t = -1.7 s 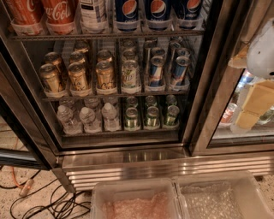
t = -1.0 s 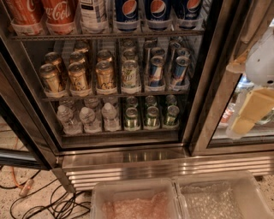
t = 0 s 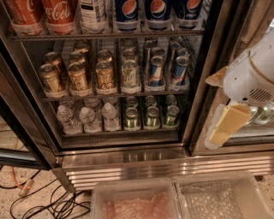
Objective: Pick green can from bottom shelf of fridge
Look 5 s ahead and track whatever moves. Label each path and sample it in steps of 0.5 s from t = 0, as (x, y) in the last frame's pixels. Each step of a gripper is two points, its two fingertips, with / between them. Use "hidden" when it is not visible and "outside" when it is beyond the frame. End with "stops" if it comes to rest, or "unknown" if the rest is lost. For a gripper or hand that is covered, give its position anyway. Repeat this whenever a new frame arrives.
robot gripper: (209, 146)/(206, 81) (189, 166)/(193, 106) (173, 180)/(182, 125) (157, 192)/(173, 142) (142, 204)/(163, 160) (138, 193)/(165, 155) (137, 191)/(166, 155) (133, 188)/(162, 158) (127, 180)/(159, 157) (122, 171)/(159, 154) (124, 162)/(164, 149)

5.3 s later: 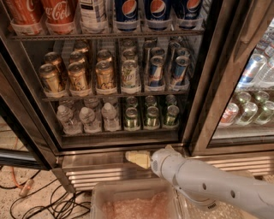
robot gripper: (126, 155)/(168, 145) (124, 157)/(164, 149) (120, 154)/(159, 150) (118, 149)/(157, 149) (120, 145)/(160, 145) (122, 143)/(162, 145) (122, 141)/(163, 145) (122, 140)/(163, 144) (123, 137)/(164, 144) (125, 134)/(165, 142) (125, 133)/(166, 141)

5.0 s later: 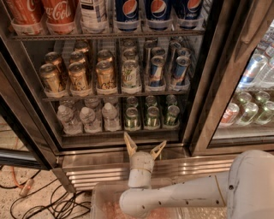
robot gripper: (125, 133)/(166, 141) (128, 132)/(165, 139) (130, 132)/(164, 137) (133, 130)/(164, 134) (136, 126)/(165, 131) (139, 123)/(165, 127) (134, 124)/(165, 129) (130, 125)/(166, 130) (127, 126)/(167, 130) (130, 125)/(166, 129) (137, 123)/(164, 126)

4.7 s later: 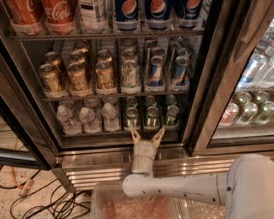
robot gripper: (131, 124)/(164, 127) (140, 122)/(164, 125) (144, 121)/(163, 123) (145, 119)/(163, 121) (143, 118)/(162, 119) (144, 114)/(162, 116) (145, 113)/(162, 115) (145, 113)/(162, 115) (143, 114)/(161, 115) (141, 115)/(159, 116) (140, 115)/(158, 116)

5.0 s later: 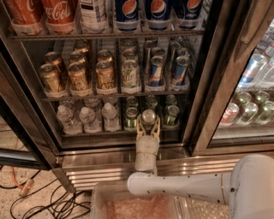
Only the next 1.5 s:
green can: (149, 119) (152, 127) (155, 135) (150, 141)
robot gripper: (140, 115)/(158, 116) (143, 124)/(163, 124) (146, 132)/(166, 132) (141, 138)/(161, 137)

